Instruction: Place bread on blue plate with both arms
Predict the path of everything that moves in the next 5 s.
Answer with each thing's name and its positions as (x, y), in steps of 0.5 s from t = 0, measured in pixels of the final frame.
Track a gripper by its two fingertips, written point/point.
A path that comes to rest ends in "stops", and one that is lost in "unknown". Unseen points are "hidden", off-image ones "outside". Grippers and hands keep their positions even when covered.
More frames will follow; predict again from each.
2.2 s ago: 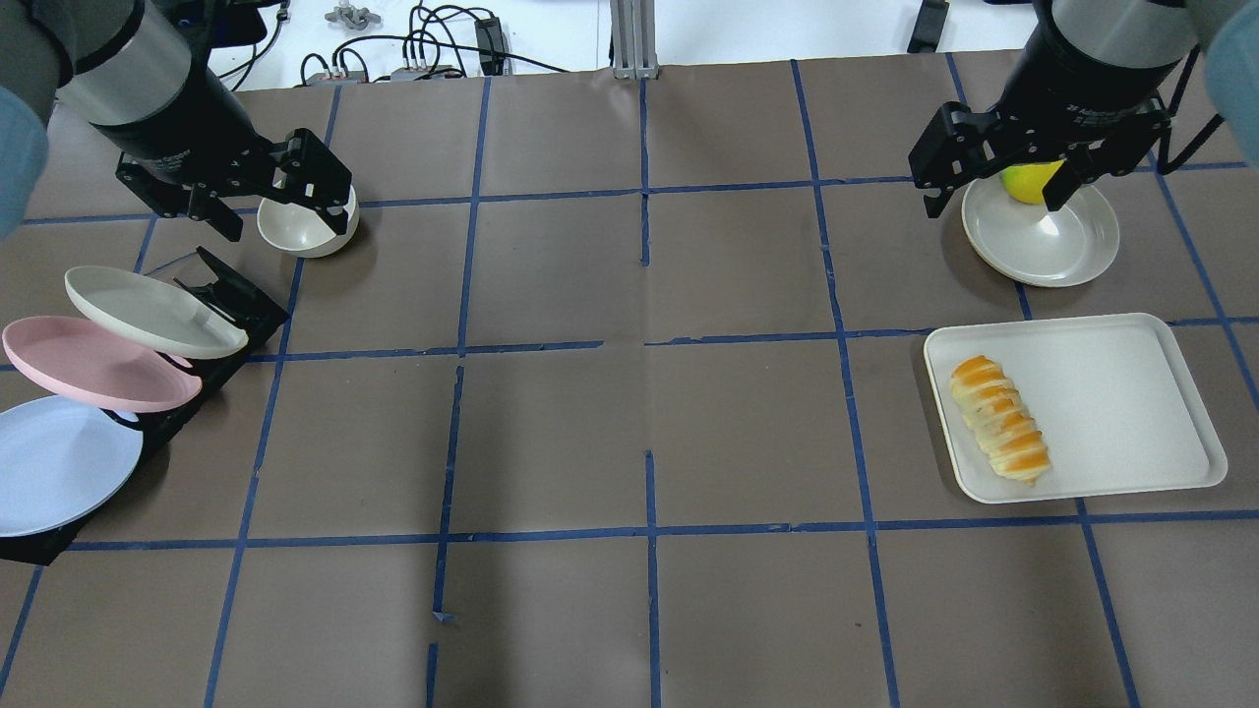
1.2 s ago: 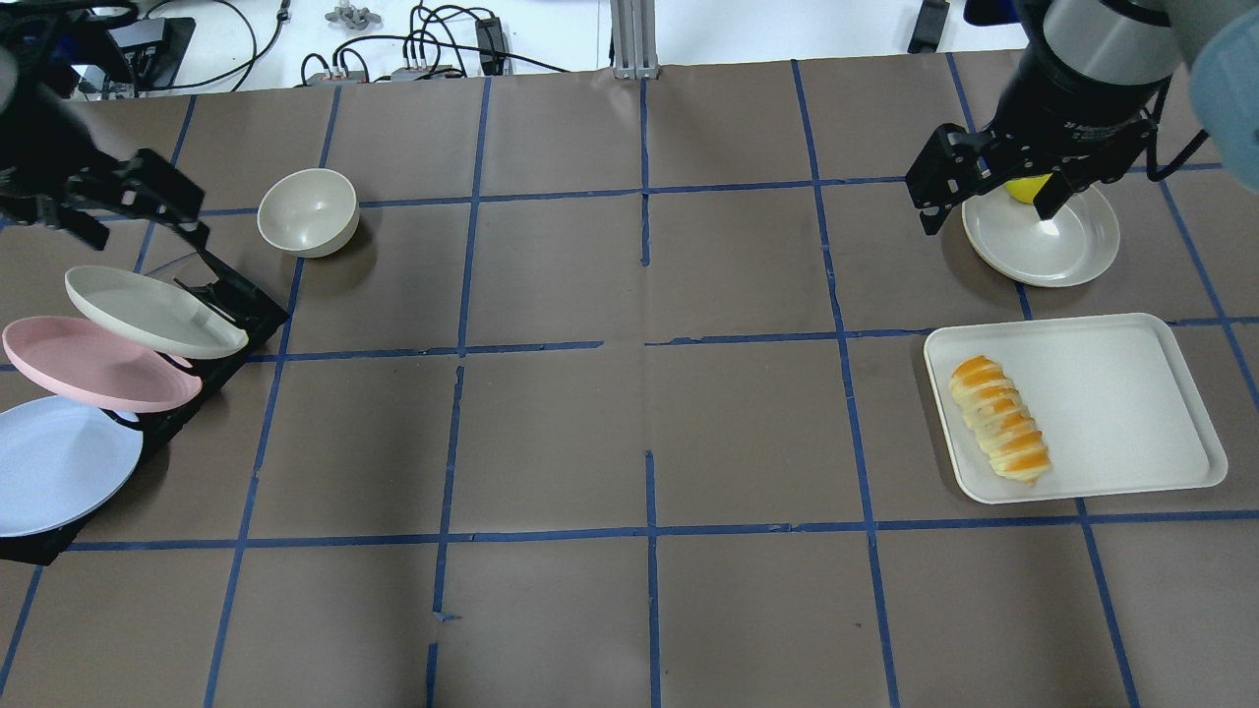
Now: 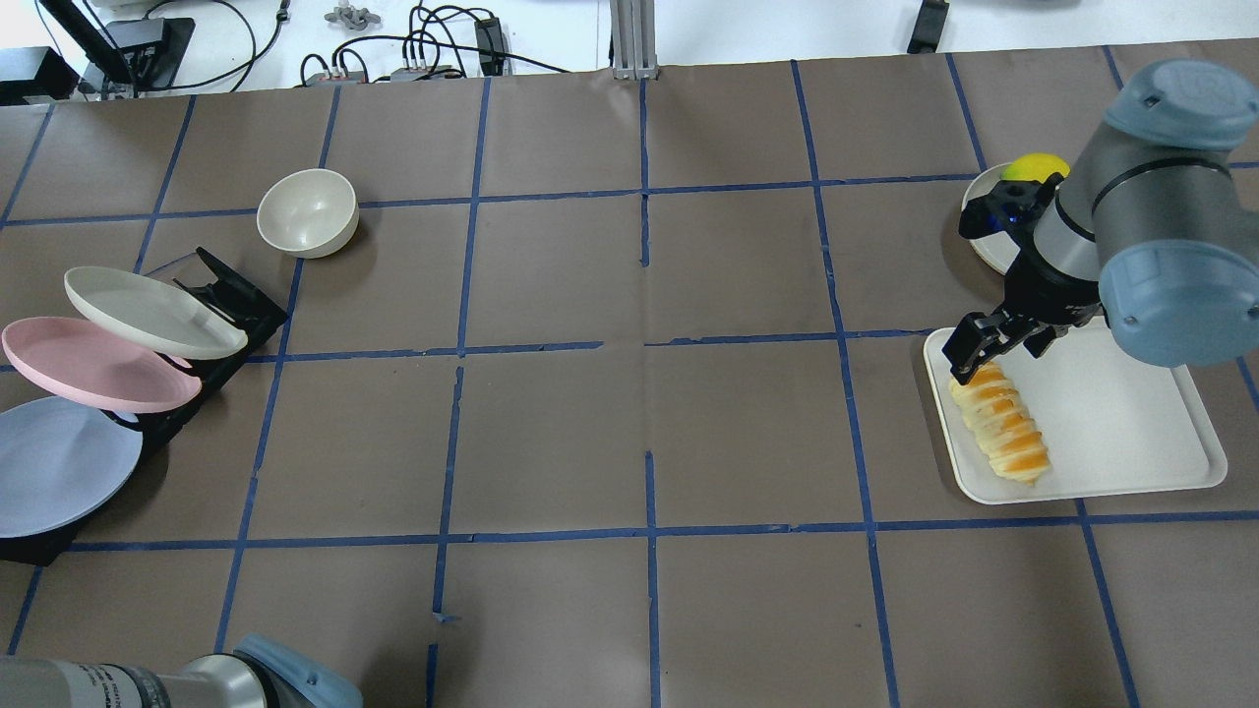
bread roll: (999, 417) (999, 417) (999, 417) (999, 417) (998, 417) (998, 417) (1006, 415) (1013, 402) (1030, 352) (1030, 302) (937, 321)
blue plate: (49, 464) (49, 464) (49, 464) (49, 464) (36, 461) (20, 458) (8, 459) (19, 452) (93, 407) (198, 354) (393, 316)
robot's left gripper: outside outside outside outside/(16, 444) outside outside outside outside (43, 366)/(49, 362) (246, 310)/(254, 306) (423, 288)/(430, 283)
robot's right gripper: (959, 375)/(1027, 351) (973, 395)/(1031, 364) (964, 405)/(1018, 373) (966, 405)/(1022, 373) (968, 407)/(1026, 378) (964, 413)/(1022, 386) (980, 403)/(1007, 392) (997, 384)/(1006, 380) (1030, 301)/(1038, 298) (969, 280)/(978, 278) (889, 296)/(899, 294)

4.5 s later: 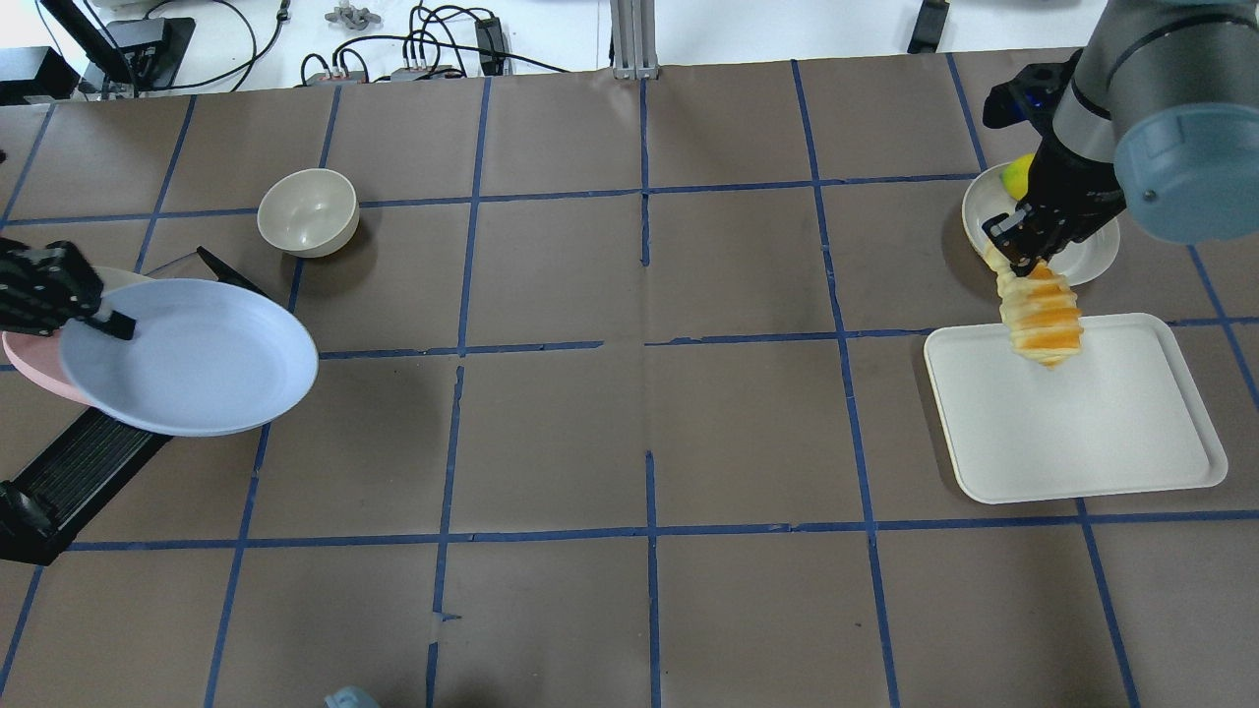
bread roll: (1035, 301) (942, 320) (854, 337) (780, 348) (748, 359) (724, 370) (693, 381) (657, 391) (634, 385) (624, 378) (626, 376)
blue plate: (189, 356) (384, 317) (545, 301) (612, 348) (619, 362) (614, 370) (610, 378) stops
robot's left gripper: (238, 312)/(246, 307) (416, 288)/(424, 283) (523, 313)/(530, 307) (557, 358)/(564, 352) (560, 375)/(570, 367) (520, 379)/(572, 338) (394, 349)/(455, 319) (274, 313)/(351, 294) (119, 275)/(225, 265) (130, 263)/(237, 252) (226, 270)/(326, 263)
robot's right gripper: (973, 279)/(982, 277) (893, 296)/(902, 294) (802, 310)/(811, 309) (759, 313)/(767, 311) (740, 322)/(748, 320) (717, 330)/(725, 328) (665, 355)/(673, 353) (649, 359)/(656, 356) (623, 362)/(630, 360) (607, 358)/(628, 350) (585, 361)/(651, 337)

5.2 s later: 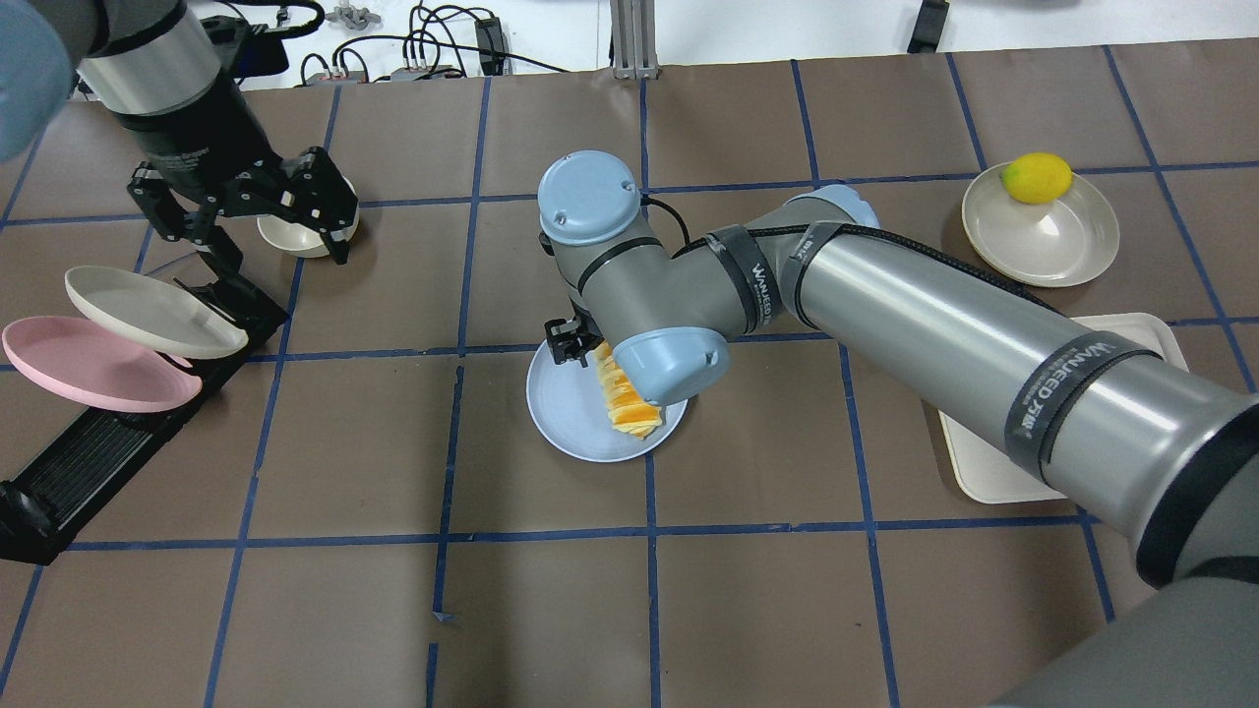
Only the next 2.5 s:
robot's left gripper: (272, 262)/(367, 252) (301, 263)/(391, 254) (319, 251)/(410, 235) (330, 258)/(420, 238) (313, 265)/(404, 253) (307, 262)/(398, 253)
robot's right gripper: (594, 338)/(662, 311) (696, 223)/(777, 202) (836, 223)/(935, 212) (887, 184)/(993, 178) (888, 171)/(995, 164) (891, 171)/(997, 164)

